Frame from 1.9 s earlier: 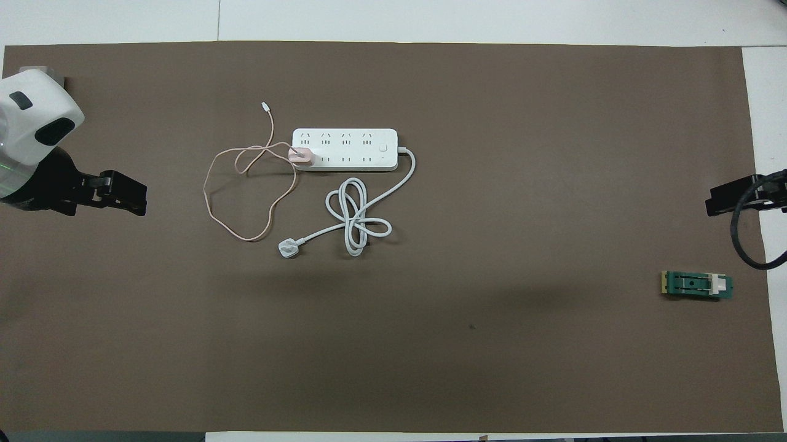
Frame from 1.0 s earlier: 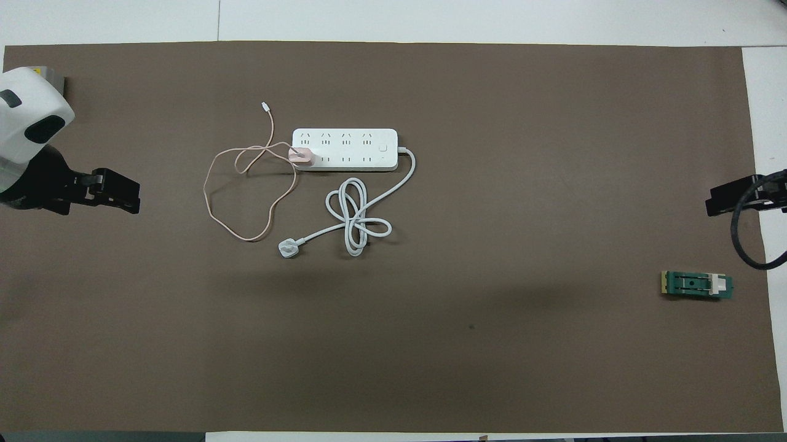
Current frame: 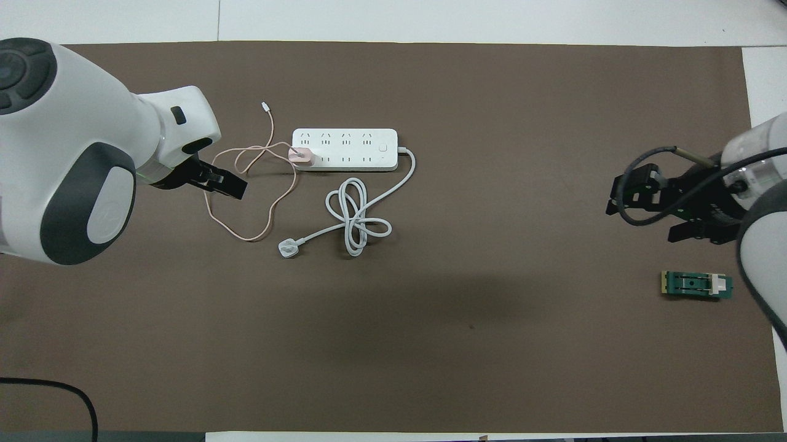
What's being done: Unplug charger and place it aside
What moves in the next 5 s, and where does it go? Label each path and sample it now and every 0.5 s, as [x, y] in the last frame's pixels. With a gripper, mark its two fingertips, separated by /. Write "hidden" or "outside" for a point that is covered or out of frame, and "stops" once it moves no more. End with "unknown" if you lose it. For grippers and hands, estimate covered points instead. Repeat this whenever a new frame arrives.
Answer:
robot's left gripper: [232, 190]/[180, 173] [250, 168]/[197, 162] [271, 127]/[224, 150] [290, 124]/[258, 165] [289, 123]/[259, 165] [288, 120]/[262, 166] [258, 130]/[227, 173] [258, 130]/[228, 175] [261, 117]/[249, 168] [285, 126]/[280, 172] [296, 131]/[291, 174]
robot's right gripper: [675, 232]/[617, 209] [526, 219]/[496, 173] [430, 204]/[423, 156] [390, 188]/[388, 145] [385, 182]/[378, 141] [384, 175]/[376, 134] [386, 172]/[378, 131] stops

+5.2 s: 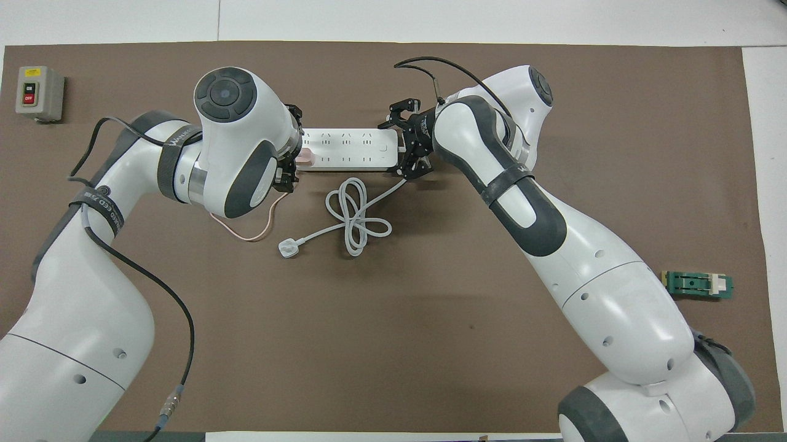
pink charger: [301, 156] [301, 156] [301, 155] [290, 144] [271, 132] [187, 136] [129, 173] [123, 207] [129, 222] stops
robot's left gripper: [297, 134]/[293, 177] [303, 145]/[299, 176] [302, 150]/[301, 164] [301, 149]/[300, 163] [274, 125]/[273, 139] [176, 131]/[169, 146] [120, 170]/[106, 181] [131, 181]/[87, 204] [138, 161]/[82, 182] [142, 205]/[77, 216] [128, 213]/[63, 215]
robot's right gripper: [389, 168]/[381, 130] [389, 168]/[381, 130] [389, 168]/[381, 130] [389, 168]/[381, 130] [389, 168]/[381, 130] [390, 169]/[381, 128] [394, 164]/[386, 123] [423, 149]/[414, 104] [493, 150]/[471, 101] [606, 150]/[558, 118] [708, 139]/[644, 137]

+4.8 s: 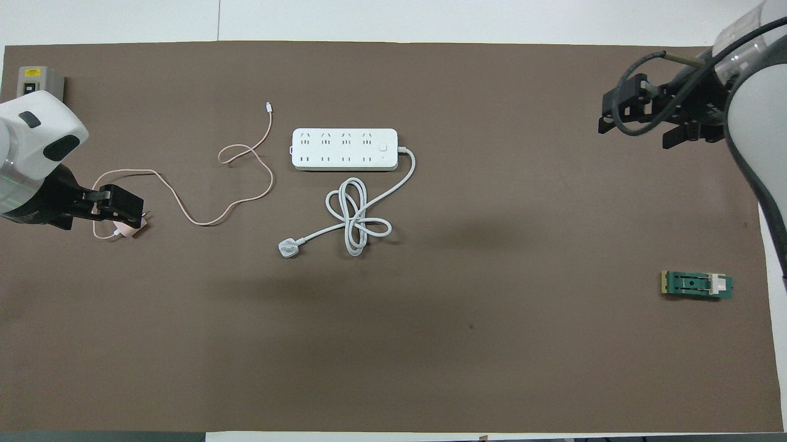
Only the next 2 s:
robot's left gripper: [134, 220]/[69, 223] [131, 214]/[67, 216] [134, 214]/[71, 214] [135, 212]/[73, 211] [136, 208]/[73, 206]
robot's right gripper: [663, 140]/[604, 127] [760, 158]/[693, 162] [764, 194]/[696, 200] stops

